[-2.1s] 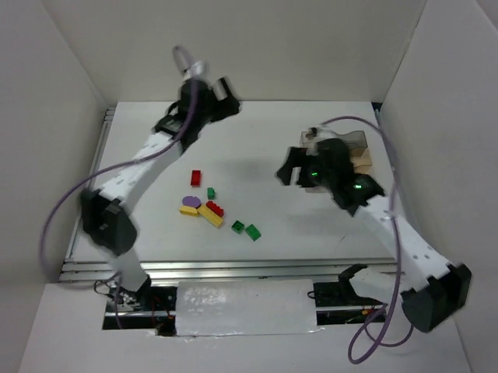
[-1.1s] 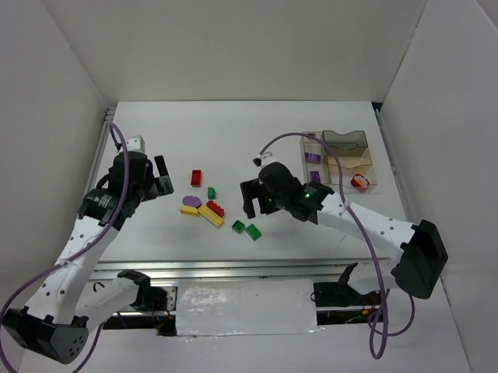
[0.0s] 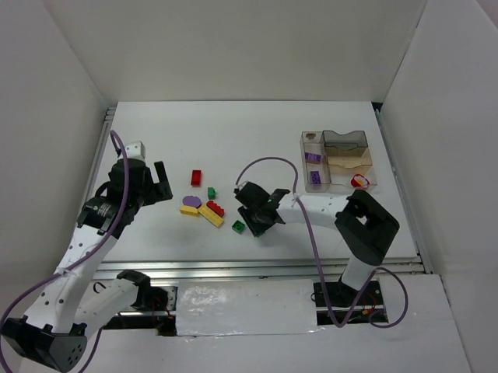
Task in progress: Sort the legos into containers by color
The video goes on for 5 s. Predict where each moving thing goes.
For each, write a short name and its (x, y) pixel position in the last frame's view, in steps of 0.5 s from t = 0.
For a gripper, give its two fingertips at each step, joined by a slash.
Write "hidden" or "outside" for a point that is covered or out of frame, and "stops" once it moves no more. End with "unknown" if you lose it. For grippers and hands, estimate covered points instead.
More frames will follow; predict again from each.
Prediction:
green rectangular brick: (254, 232) hidden (345, 151) (342, 161) (342, 162) (342, 162) (342, 162) (342, 162) (342, 162) (342, 162) hidden
green square brick: (238, 227) (238, 227) (238, 227) (238, 227) (238, 227) (238, 227) hidden hidden hidden (348, 163) hidden
robot's left gripper: (139, 192)/(168, 186) (139, 191)/(169, 185) (138, 191)/(167, 185) (139, 191)/(168, 185) (124, 195)/(153, 184) stops
robot's right gripper: (255, 231)/(262, 226) (303, 153)/(313, 155) (344, 149)/(353, 154) (338, 147)/(358, 159) (230, 196)/(252, 185) (231, 225)/(248, 210) (235, 231)/(243, 223) (269, 180)/(279, 178) (344, 147)/(352, 153) (339, 143)/(361, 157) (212, 177)/(236, 171)

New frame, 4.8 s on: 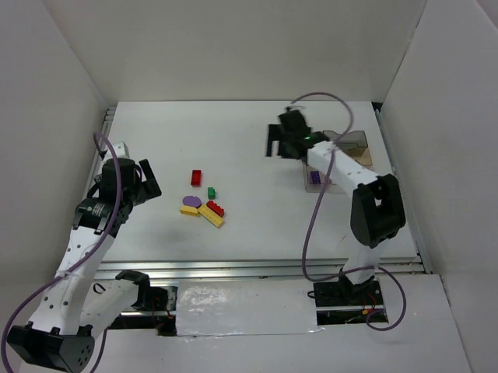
small green brick: (211, 193) (211, 193) (212, 194) hidden hidden hidden hidden (349, 165) stops
long red studded brick: (215, 208) (215, 208) (215, 208) (215, 208) (215, 208) (215, 208) (215, 208) (215, 208) (215, 208) (215, 208) (230, 201)
robot's right gripper: (272, 151)/(297, 153) (196, 176)/(221, 171) (209, 190)/(222, 188) (219, 190)/(225, 189) (350, 138)/(355, 141) (352, 148)/(362, 155) (313, 141)/(335, 149) (224, 211)/(243, 198) (214, 207)/(225, 198) (214, 209)/(219, 204) (224, 204)/(229, 200)

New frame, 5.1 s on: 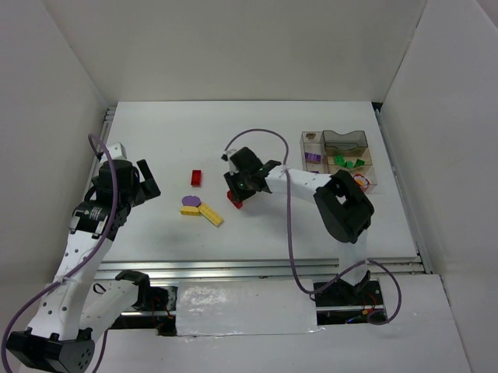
long red studded brick: (234, 199) (332, 164) (346, 171) (350, 177) hidden hidden hidden hidden (339, 183) (339, 183) hidden
red curved brick: (196, 178) (196, 178) (196, 178) (196, 178) (196, 178) (196, 178) (196, 178) (195, 175) (216, 154) (242, 188) (245, 196)
robot's left gripper: (124, 195)/(153, 184) (125, 195)/(154, 184) (126, 195)/(155, 184) (126, 195)/(155, 184) (126, 195)/(155, 184) (152, 177)/(179, 167) (185, 180)/(208, 176) (191, 180)/(201, 178) (216, 158)/(224, 155) (244, 188)/(244, 195) (248, 197)/(246, 206)
robot's right gripper: (234, 198)/(240, 195) (327, 155)/(333, 158) (353, 164)/(358, 169) (349, 168)/(357, 176) (303, 153)/(325, 165) (267, 156)/(293, 163) (290, 173)/(316, 177) (283, 179)/(309, 181) (263, 187)/(281, 186) (250, 189)/(259, 177) (247, 194)/(249, 184)

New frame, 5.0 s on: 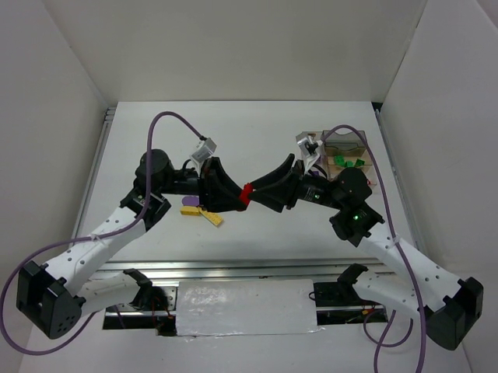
red curved brick: (245, 196) (246, 196) (286, 166) (352, 170) (349, 173) hidden (345, 176) stops
long yellow plate: (210, 214) (210, 214) (210, 214) (210, 214) (210, 214) (210, 214) (210, 214) (211, 213) (221, 207) (247, 196) (247, 200)
robot's left gripper: (248, 197)/(246, 206) (248, 197)/(247, 208) (208, 158)/(232, 160) (166, 175)/(196, 172) (163, 178)/(193, 176) (153, 183)/(184, 178) (134, 189)/(165, 180) (129, 193)/(160, 183) (130, 193)/(161, 183) (191, 186)/(214, 190) (228, 185)/(237, 196)
robot's right gripper: (247, 194)/(249, 184) (243, 194)/(244, 188) (287, 156)/(295, 156) (361, 159)/(367, 167) (352, 160)/(364, 176) (304, 144)/(323, 155) (216, 214)/(234, 199) (209, 218)/(221, 205) (214, 215)/(220, 209) (248, 191)/(255, 188) (244, 205)/(245, 200)

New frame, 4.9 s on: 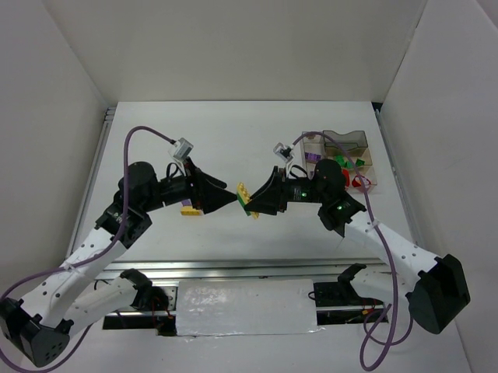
long yellow plate: (247, 200) (245, 200) (246, 200) (258, 189) (295, 154) (340, 143) (343, 144) (345, 145) stops
long green plate: (243, 204) (240, 203) (242, 205) (235, 206) (215, 197) (195, 204) (195, 204) (210, 197) (282, 162) (324, 150) (340, 143)
robot's left gripper: (226, 185)/(236, 195) (233, 187)/(239, 197) (235, 190)/(238, 197) (232, 197)/(235, 205) (203, 185)/(212, 191) (184, 196)/(195, 200) (185, 194)/(195, 199) (186, 193)/(196, 198) (269, 156)/(278, 158) (323, 139)/(331, 141) (330, 130)/(345, 135)
robot's right gripper: (245, 206)/(246, 201) (242, 206)/(242, 200) (241, 206)/(241, 200) (252, 200)/(251, 194) (299, 149)/(306, 153) (341, 127)/(345, 136) (345, 133)/(347, 141) (338, 124)/(346, 145) (364, 138)/(377, 161) (352, 161)/(369, 180) (339, 167)/(358, 182)

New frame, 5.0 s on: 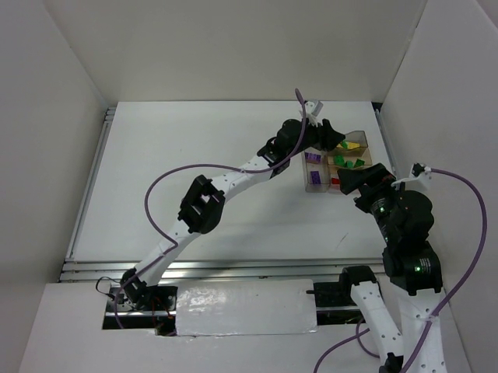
long green plate: (341, 143) (324, 147) (312, 150) stops
robot's left gripper: (331, 131)/(344, 135) (320, 135)/(336, 141) (279, 120)/(301, 126) (233, 128)/(260, 133) (172, 160)/(202, 162) (151, 189)/(182, 191) stops
robot's right gripper: (340, 167)/(359, 182) (338, 168)/(357, 182) (335, 165)/(354, 179) (327, 156)/(348, 171) (326, 137)/(341, 148) (313, 123)/(321, 128) (311, 137)/(318, 142) (312, 140)/(317, 145) (310, 145)/(316, 151) (308, 144)/(314, 151) (309, 147)/(311, 149)

